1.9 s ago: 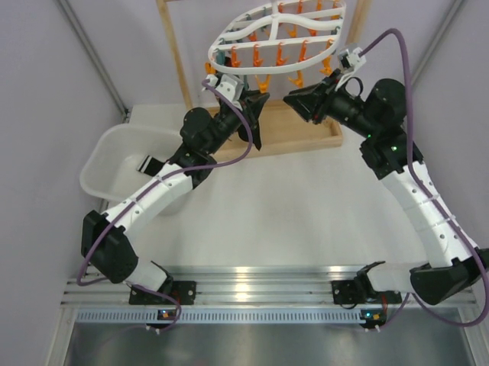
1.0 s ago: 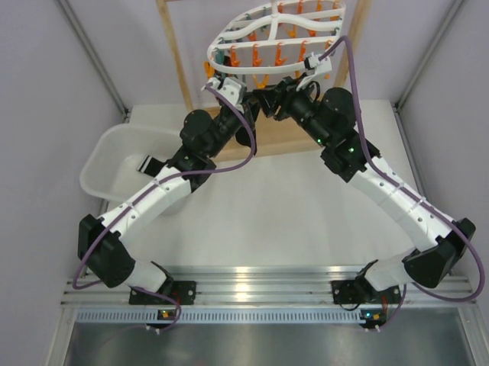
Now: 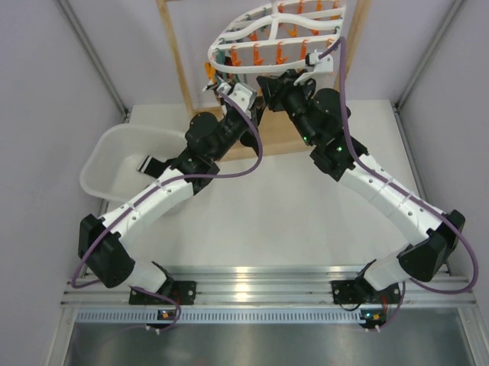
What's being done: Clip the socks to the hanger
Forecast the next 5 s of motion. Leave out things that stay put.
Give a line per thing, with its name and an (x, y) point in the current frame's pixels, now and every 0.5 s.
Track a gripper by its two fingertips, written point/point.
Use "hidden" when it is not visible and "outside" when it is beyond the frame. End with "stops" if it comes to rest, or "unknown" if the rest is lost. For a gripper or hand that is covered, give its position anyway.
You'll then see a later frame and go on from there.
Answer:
robot's left gripper: (266, 98)/(268, 100) (257, 104)/(265, 110) (184, 104)/(201, 111) (171, 124)/(186, 128) (240, 99)/(251, 109) (259, 82)/(268, 88) (267, 86)/(270, 88) (268, 87)/(272, 90) (266, 86)/(269, 89) (264, 86)/(268, 89) (261, 88)/(265, 92)

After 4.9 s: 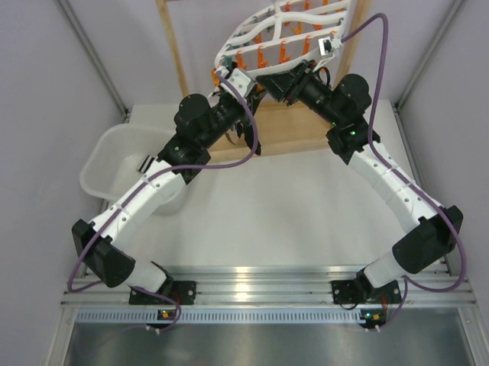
robot's left gripper: (262, 88)/(266, 91) (257, 89)/(261, 93) (257, 89)/(261, 93) (256, 91)/(265, 98) (258, 87)/(266, 93) (263, 88)/(264, 89) (265, 91)/(268, 93) (258, 87)/(271, 98) (265, 84)/(277, 94) (267, 85)/(271, 88) (265, 87)/(269, 91)
robot's right gripper: (257, 77)/(262, 76) (254, 84)/(260, 82) (254, 83)/(259, 82) (256, 80)/(260, 80) (257, 79)/(261, 78) (258, 77)/(263, 77) (262, 75)/(266, 75) (261, 77)/(265, 76) (261, 75)/(264, 74) (261, 81)/(270, 80) (266, 86)/(276, 86)

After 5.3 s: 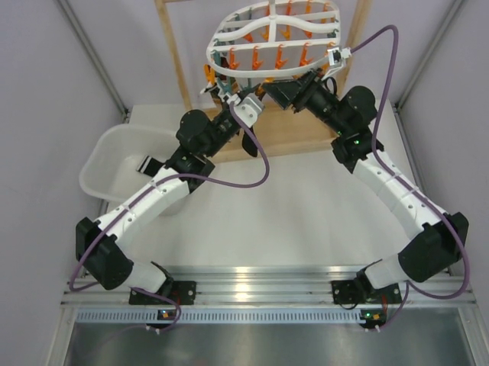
white round clip hanger: (274, 39) (279, 38) (282, 37) (283, 36) (284, 36) stops
black sock with white stripes: (163, 169) (163, 169) (163, 169) (163, 169) (163, 169) (163, 169) (163, 169) (163, 169) (156, 163) (151, 170) (147, 177)
robot's left gripper: (262, 87)/(266, 91) (263, 86)/(267, 91) (258, 89)/(272, 105) (175, 88)/(195, 97) (142, 143)/(158, 146) (133, 167)/(147, 161) (134, 173)/(147, 162) (139, 170)/(144, 165) (140, 149)/(140, 149) (151, 160)/(151, 160) (162, 172)/(167, 176)
robot's right gripper: (262, 84)/(270, 82) (260, 80)/(263, 78) (263, 76)/(263, 76) (263, 74)/(264, 74) (265, 75)/(266, 75) (266, 76)/(268, 75) (267, 75)/(268, 74) (267, 72)/(268, 72) stops

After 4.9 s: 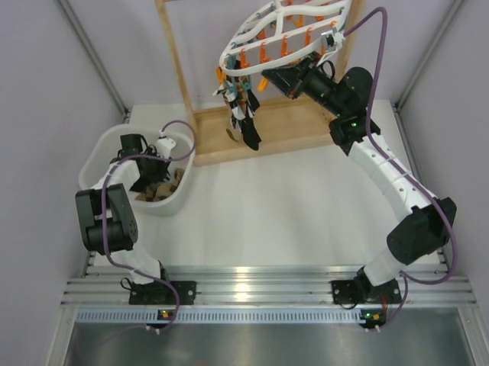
black sock with white stripes: (147, 177) (147, 176) (160, 164) (175, 149) (229, 148) (263, 147) (269, 131) (264, 124) (262, 125) (260, 127) (263, 124)
robot's left gripper: (161, 174)/(166, 177) (168, 174)/(171, 176) (153, 145)/(153, 145) (187, 120)/(187, 120) (240, 134)/(240, 134) (275, 124)/(275, 124) (268, 104)/(268, 104) (261, 105)/(261, 105) (257, 110)/(257, 110) (257, 106)/(257, 106) (261, 103)/(261, 103)

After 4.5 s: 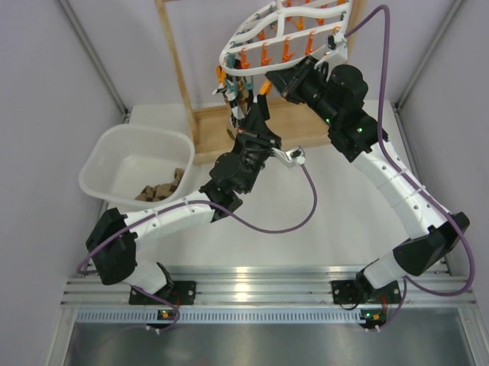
robot's left gripper: (257, 105)/(257, 105) (261, 102)/(261, 102) (264, 99)/(264, 99) (265, 98)/(265, 98) (265, 101)/(265, 101) (264, 100)/(264, 100) (259, 110)/(259, 110) (255, 113)/(255, 113) (256, 107)/(256, 107) (256, 105)/(256, 105) (256, 102)/(256, 102)

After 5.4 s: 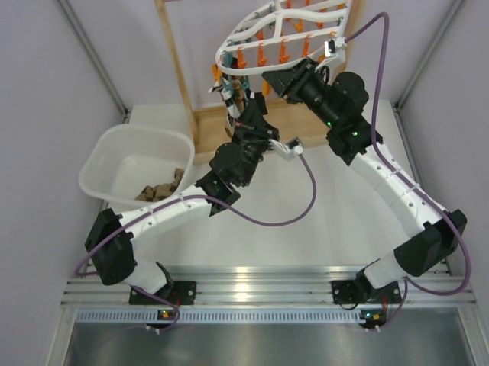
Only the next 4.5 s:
black sock with white stripes: (257, 123) (254, 123) (249, 123) (252, 123) (254, 122) (253, 120) (253, 117) (255, 116) (258, 113) (259, 112)
robot's left gripper: (254, 101)/(254, 101) (254, 101)/(254, 101) (246, 106)/(246, 106) (250, 106)/(250, 106) (251, 104)/(251, 104) (250, 104)/(250, 104) (250, 99)/(250, 99) (252, 93)/(252, 93) (254, 91)/(254, 91) (256, 91)/(256, 91)

